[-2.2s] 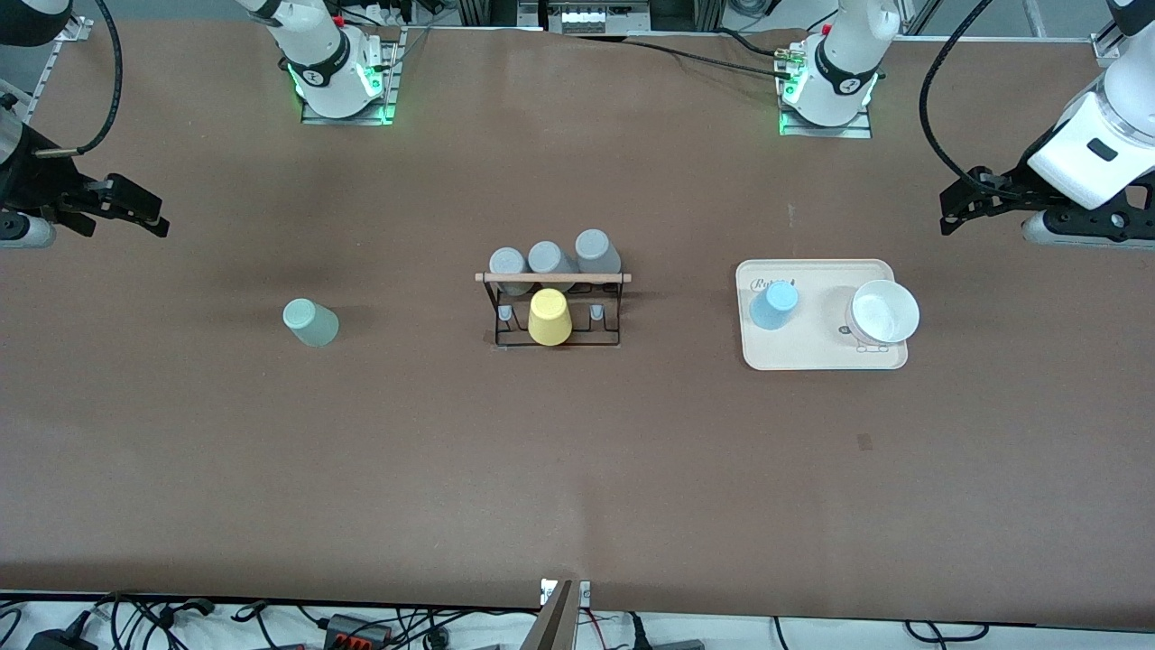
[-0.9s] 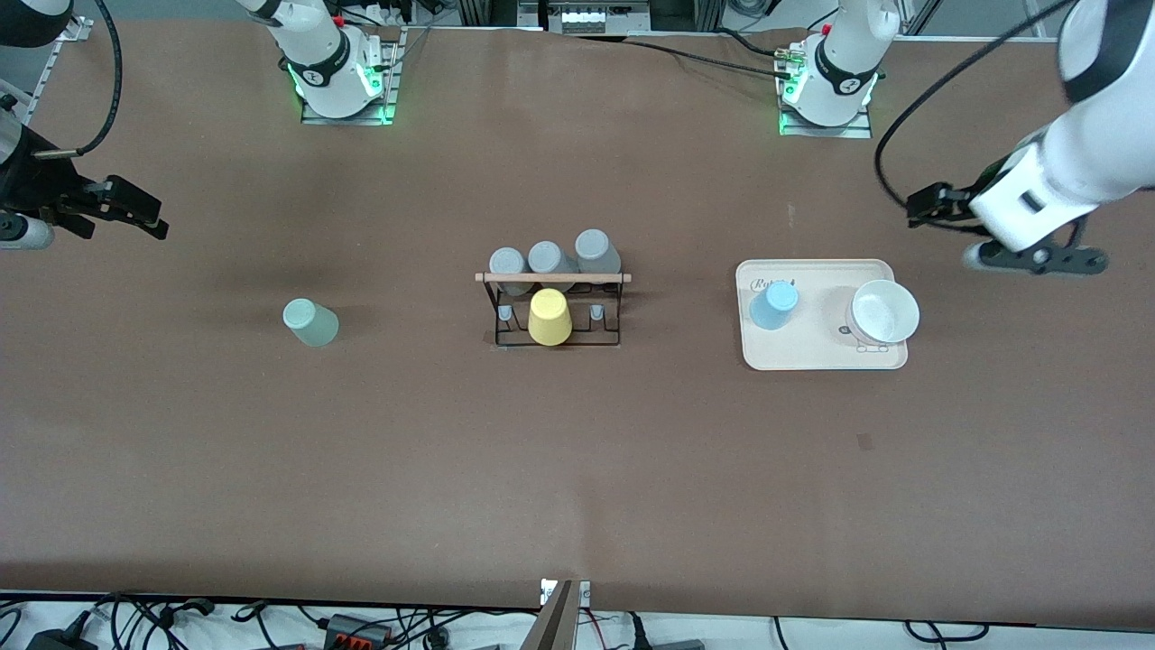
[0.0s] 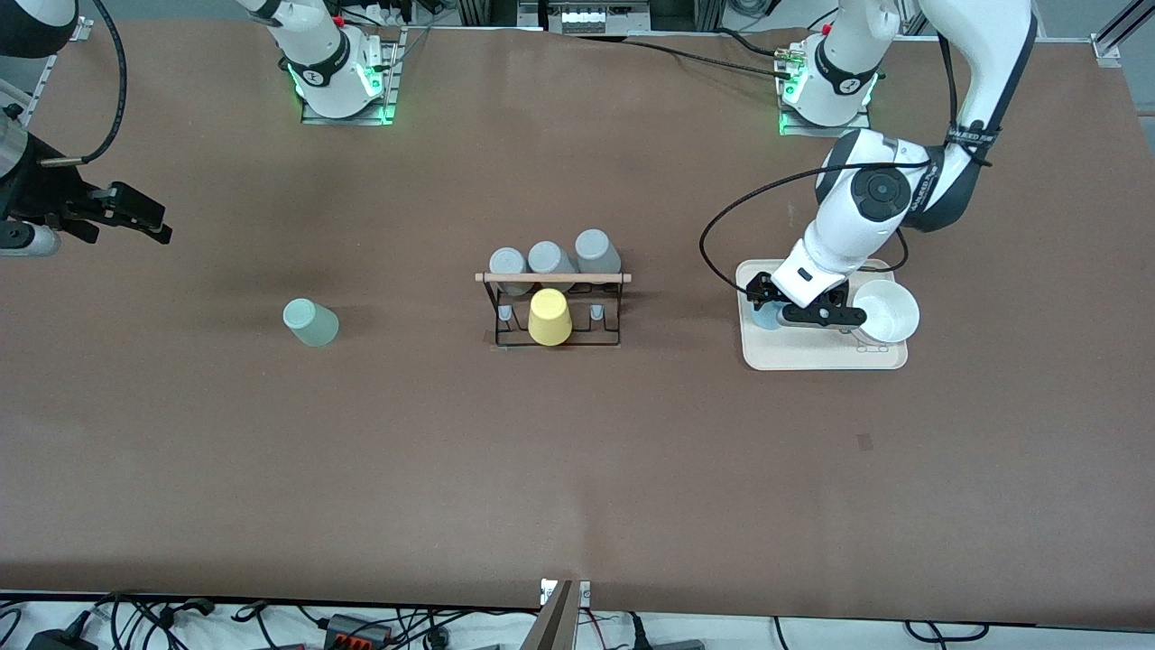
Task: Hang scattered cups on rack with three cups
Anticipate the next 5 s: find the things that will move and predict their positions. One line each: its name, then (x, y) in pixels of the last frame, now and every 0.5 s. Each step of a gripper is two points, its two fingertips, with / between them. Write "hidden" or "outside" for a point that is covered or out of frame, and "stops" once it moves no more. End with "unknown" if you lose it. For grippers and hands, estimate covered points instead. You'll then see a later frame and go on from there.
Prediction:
blue cup: (774, 305) (774, 305) (774, 307) (784, 312) (771, 307) (699, 303) (613, 305) (602, 313) (604, 318) stops
robot's left gripper: (758, 307)/(807, 309) (758, 305)/(806, 308) (759, 304)/(796, 306) (767, 306)/(800, 308) (787, 301)/(827, 302) (661, 285)/(703, 285) (595, 293)/(634, 291) (582, 303)/(621, 299) (587, 312)/(626, 307) (581, 317)/(618, 314) (578, 318)/(615, 314)

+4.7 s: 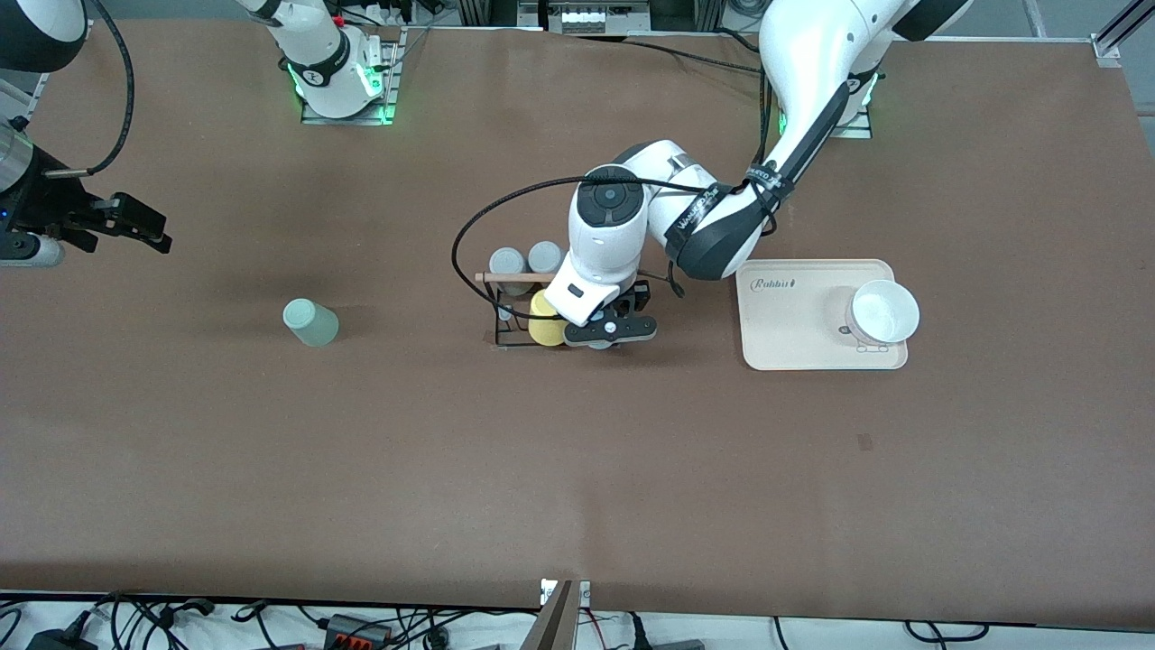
robot's left gripper: (580, 319)/(617, 316) (577, 316)/(613, 313) (575, 318)/(616, 314) (606, 320)/(662, 311) (783, 289)/(856, 288) (911, 267)/(986, 273) (948, 248)/(1021, 246) (941, 238)/(1014, 237) (938, 238)/(1011, 238) (938, 237)/(1011, 238) (928, 236)/(1003, 238)
robot's right gripper: (97, 246)/(165, 247) (97, 246)/(165, 247) (98, 246)/(166, 247) (105, 249)/(172, 250) (168, 280)/(229, 278) (219, 303)/(275, 300) (249, 317)/(300, 315) (265, 314)/(313, 312) (275, 315)/(322, 316) (281, 315)/(325, 317) (285, 319)/(318, 320)

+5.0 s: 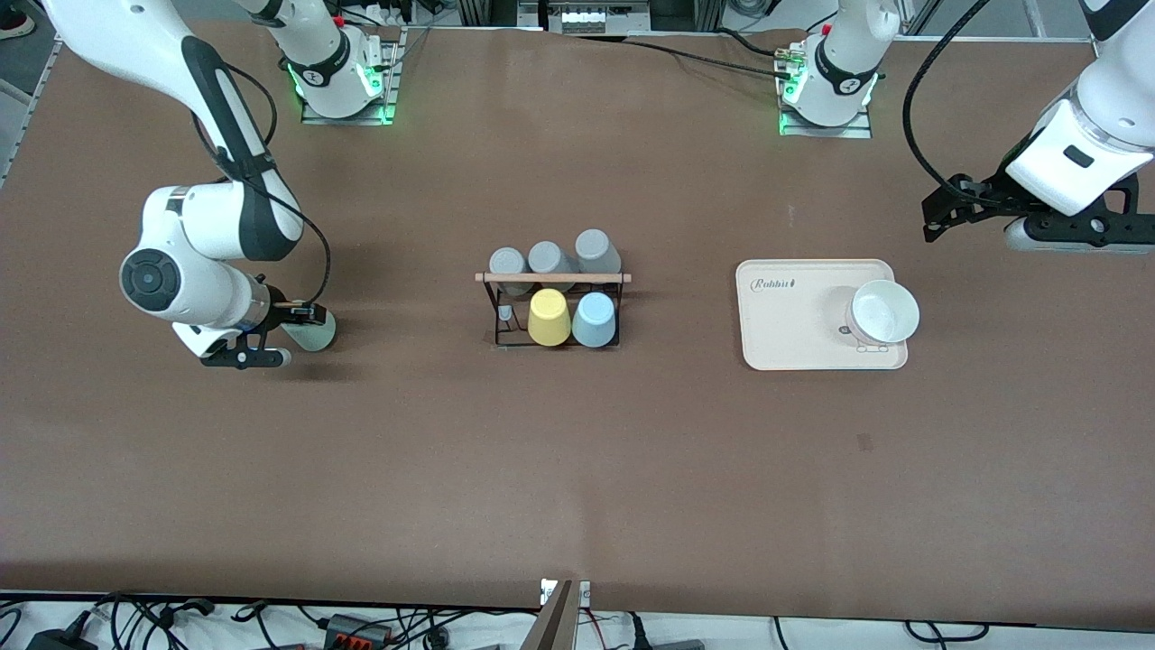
pale green cup: (307, 327) (324, 329) (410, 320) (470, 312) (487, 318) (496, 318) stops
robot's right gripper: (284, 318)/(317, 319) (292, 319)/(332, 317) (389, 302)/(429, 300) (447, 293)/(487, 294) (460, 304)/(499, 307) (468, 305)/(506, 308) (477, 305)/(515, 308) (480, 311)/(516, 314) (481, 313)/(517, 316) (464, 316)/(518, 322) (391, 317)/(450, 327)

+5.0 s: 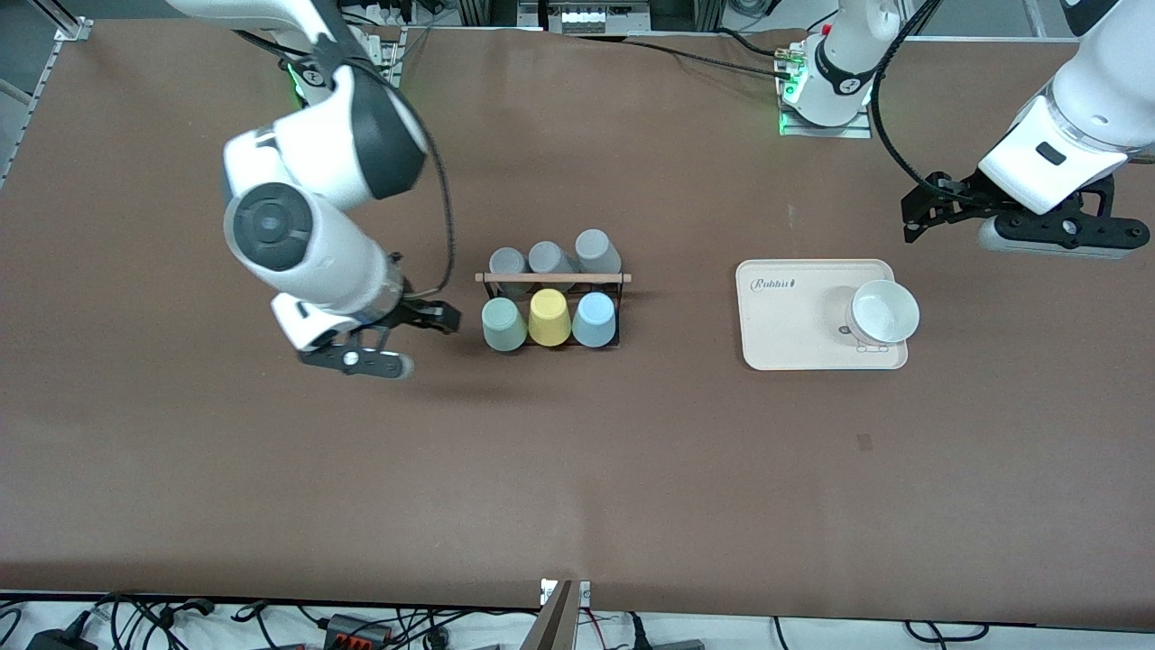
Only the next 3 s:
robot's right gripper: (383, 318)/(441, 328) (257, 332)/(319, 340) (186, 326)/(253, 331) (113, 316)/(183, 319) (72, 303)/(143, 303) (94, 267)/(162, 266) (101, 252)/(169, 251)

